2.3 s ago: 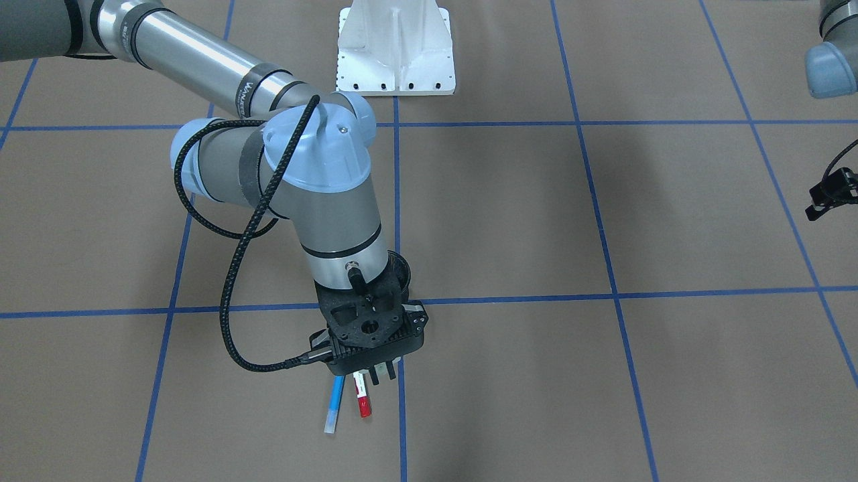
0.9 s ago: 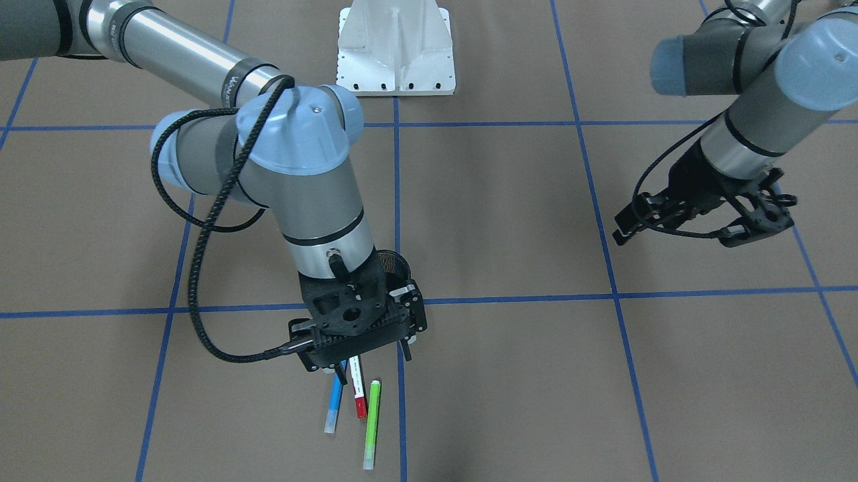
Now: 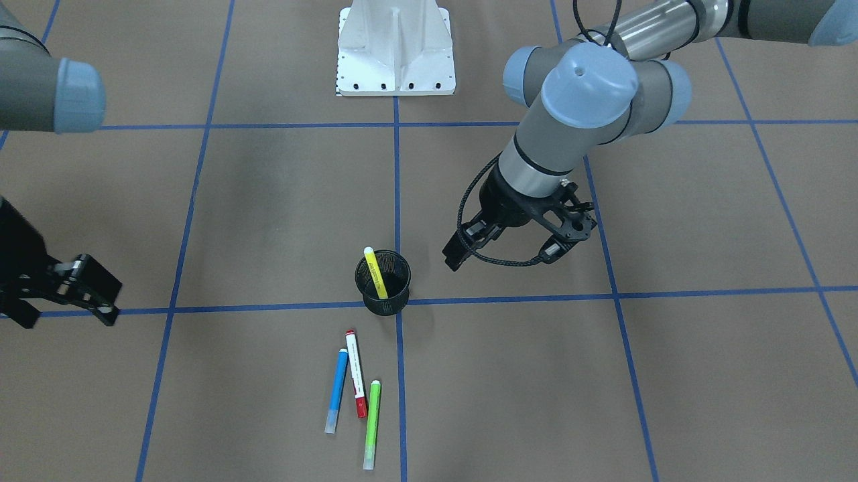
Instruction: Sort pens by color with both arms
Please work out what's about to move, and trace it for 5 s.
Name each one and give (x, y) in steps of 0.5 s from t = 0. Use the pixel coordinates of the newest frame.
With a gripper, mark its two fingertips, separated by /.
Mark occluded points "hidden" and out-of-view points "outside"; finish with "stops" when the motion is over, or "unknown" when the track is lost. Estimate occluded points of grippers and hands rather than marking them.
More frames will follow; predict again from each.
robot's left gripper: (490, 238)/(452, 265) (406, 245)/(365, 270) (388, 235)/(342, 252) (387, 236)/(349, 248) (387, 246)/(355, 256) (384, 249)/(357, 257) (380, 253)/(355, 261) (377, 254)/(356, 260) (380, 255)/(365, 261) (378, 256)/(369, 259) (377, 245)/(367, 248)
robot's right gripper: (115, 322)/(40, 325) outside outside outside outside outside outside outside outside outside outside

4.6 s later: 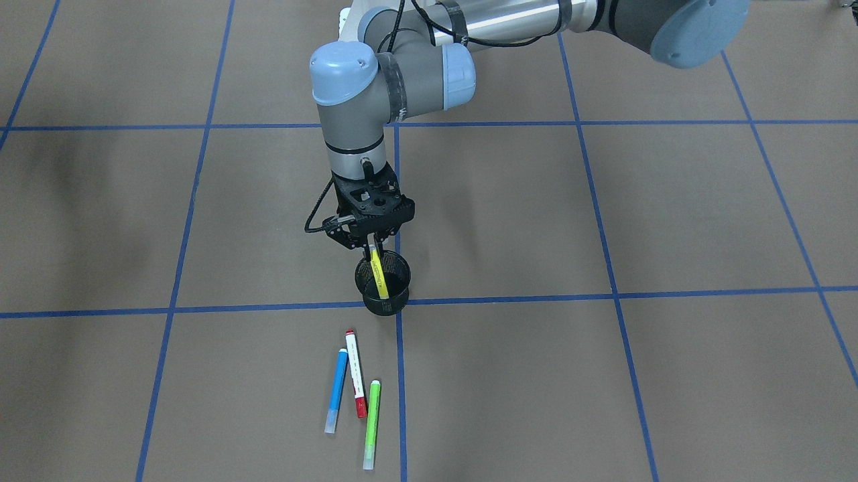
yellow marker: (379, 276) (378, 273) (378, 269) (379, 272) (394, 315) (408, 358) (419, 390) (418, 386) stops
robot's left gripper: (378, 256)/(369, 258) (377, 238)/(367, 241) (375, 219)/(365, 221) (376, 243)/(365, 244) (383, 308)/(371, 309) (409, 351)/(398, 354) (427, 355)/(392, 362) (450, 331)/(386, 337) (536, 271)/(473, 275) (633, 245)/(573, 246) (733, 240)/(674, 235)

